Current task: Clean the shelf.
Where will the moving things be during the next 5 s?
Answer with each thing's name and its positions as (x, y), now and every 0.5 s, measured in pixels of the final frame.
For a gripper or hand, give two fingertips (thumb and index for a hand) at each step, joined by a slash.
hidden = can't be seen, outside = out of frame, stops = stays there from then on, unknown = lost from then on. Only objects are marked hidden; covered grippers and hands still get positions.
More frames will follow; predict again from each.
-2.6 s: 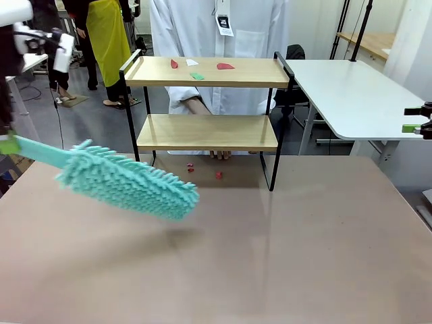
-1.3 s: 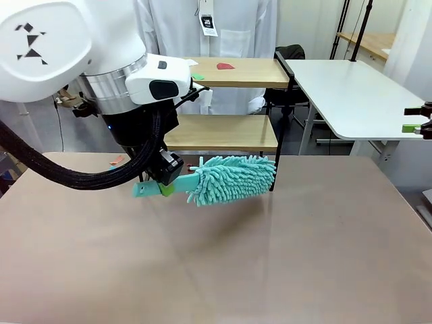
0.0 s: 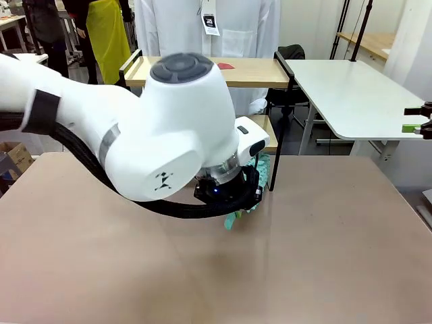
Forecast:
teal microfiber duster: (248, 186) (245, 176) (243, 177) (237, 182) (223, 185) (186, 185) (158, 180) (167, 177) (188, 178) (206, 184) (187, 201)
robot's left gripper: (239, 213)/(234, 212) (242, 198)/(237, 197) (246, 205)/(242, 205) (250, 212)/(245, 212) (226, 217)/(221, 216) (174, 219)/(169, 220) (144, 210)/(139, 210) (155, 207)/(150, 207) (174, 205)/(169, 205) (177, 204)/(173, 203) (130, 214)/(128, 212)

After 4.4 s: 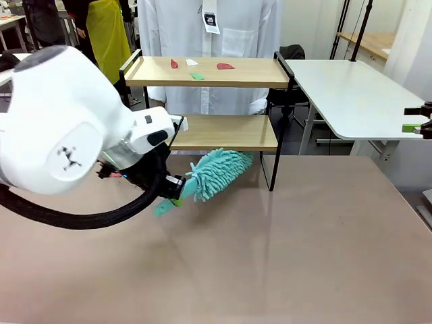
teal microfiber duster: (208, 180) (197, 200) (134, 197) (105, 191) (105, 189) (105, 189) (105, 189) (105, 189) (105, 189) (124, 183) (149, 175)
hand on the left: (165, 131)/(161, 142) (165, 131)/(161, 142) (165, 131)/(161, 142) (166, 131)/(161, 141) (166, 130)/(162, 141) (177, 122)/(173, 134) (188, 104)/(183, 114) (194, 82)/(188, 89) (201, 60)/(193, 64) (202, 54)/(194, 59) (202, 53)/(194, 59)
hand on the right: (240, 143)/(243, 152) (240, 143)/(243, 152) (240, 143)/(243, 152) (240, 143)/(243, 152) (240, 143)/(243, 152) (240, 143)/(243, 152) (242, 143)/(245, 152) (244, 143)/(248, 152) (247, 143)/(251, 152) stops
robot's left gripper: (179, 202)/(175, 201) (144, 214)/(141, 212) (56, 200)/(54, 196) (17, 176)/(16, 172) stops

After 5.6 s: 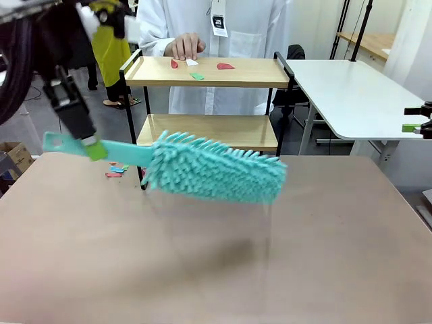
teal microfiber duster: (179, 165) (222, 86) (265, 7) (270, 12) (276, 38) (278, 57) (278, 62) (261, 64) (205, 66) (140, 62) (120, 47)
narrow red paper scrap: (174, 63) (174, 63) (174, 63) (174, 63) (174, 63) (174, 63) (174, 63) (174, 63) (168, 65) (121, 110) (117, 135)
white paper scrap: (192, 63) (192, 63) (192, 63) (192, 63) (192, 63) (192, 63) (192, 63) (192, 63) hidden (124, 116) (134, 124)
green paper scrap: (197, 76) (197, 76) (197, 76) (197, 76) (197, 76) (197, 76) (197, 76) (197, 76) (181, 76) (114, 91) (102, 113)
hand on the left: (202, 51)/(194, 59) (188, 60)/(182, 69) (174, 69)/(169, 78) (163, 127)/(158, 138) (164, 130)/(159, 141) stops
hand on the right: (248, 142)/(252, 151) (243, 143)/(246, 152) (238, 144)/(240, 153) stops
robot's left gripper: (100, 155)/(99, 152) (169, 74)/(167, 75) (231, 13)/(223, 16) (265, 22)/(257, 23) (284, 48)/(277, 50) (288, 74)/(281, 75) (289, 79)/(282, 80) (272, 80)/(265, 80) (206, 89)/(200, 89) (128, 93)/(122, 93) (93, 57)/(86, 55)

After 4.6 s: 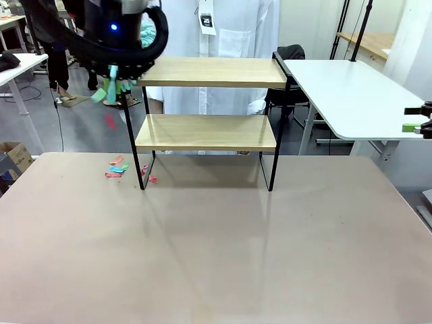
teal microfiber duster: (127, 61) (118, 44) (110, 27) (113, 12) (142, 21) (173, 67) (170, 137) (147, 184) (143, 191) (141, 189) (160, 186)
narrow red paper scrap: (110, 122) (119, 139) (128, 156) (133, 167) (133, 167) (133, 167) (133, 167) hidden hidden hidden hidden
white paper scrap: (124, 116) (137, 126) (150, 136) (158, 142) stops
green paper scrap: (99, 95) (103, 118) (107, 141) (110, 155) stops
robot's left gripper: (117, 89)/(111, 88) (90, 51)/(83, 49) (94, 50)/(86, 48) (95, 20)/(87, 19) (100, 38)/(95, 38) (94, 89)/(92, 86) (96, 134)/(95, 130) (73, 165)/(74, 161) (74, 165)/(75, 161) (74, 165)/(75, 161) (86, 169)/(88, 164)
robot's right gripper: (404, 112)/(403, 127) (405, 112)/(403, 127) (405, 112)/(403, 127) (405, 112)/(403, 127) (404, 112)/(403, 127) (404, 112)/(403, 127) (404, 112)/(403, 127) (404, 112)/(403, 127) (404, 112)/(403, 127) (405, 112)/(403, 127) (398, 98)/(403, 113)

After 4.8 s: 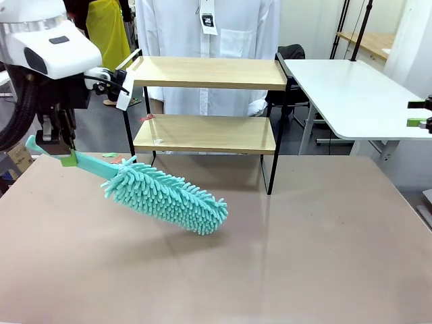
teal microfiber duster: (140, 188) (186, 180) (219, 165) (222, 165) (224, 165) stops
robot's left gripper: (71, 164)/(73, 159) (110, 177)/(110, 173) (137, 177)/(138, 173) (139, 179)/(140, 175) stops
robot's right gripper: (407, 104)/(407, 120) (376, 100)/(389, 115) (334, 118)/(348, 128) (314, 124)/(323, 132) (314, 131)/(323, 139) (319, 135)/(328, 152) (302, 142)/(311, 161) (281, 148)/(290, 168) (272, 160)/(276, 167) stops

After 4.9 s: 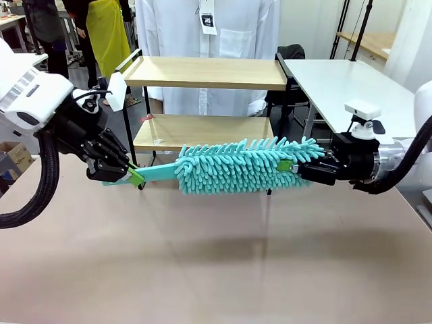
teal microfiber duster: (225, 167) (224, 169) (224, 169) (224, 169) (234, 100) (294, 2) (398, 4) (388, 32) (377, 92) stops
robot's left gripper: (140, 181)/(140, 177) (135, 183)/(137, 158) (90, 144)/(97, 121) (30, 136)/(43, 113) (51, 137)/(60, 115) (46, 137)/(56, 115) stops
robot's right gripper: (272, 161)/(274, 165) (272, 162)/(274, 165) (272, 162)/(274, 166) (272, 162)/(274, 166) (290, 104)/(292, 108) (357, 3)/(357, 5) outside (427, 50)/(422, 50) (402, 100)/(397, 99) stops

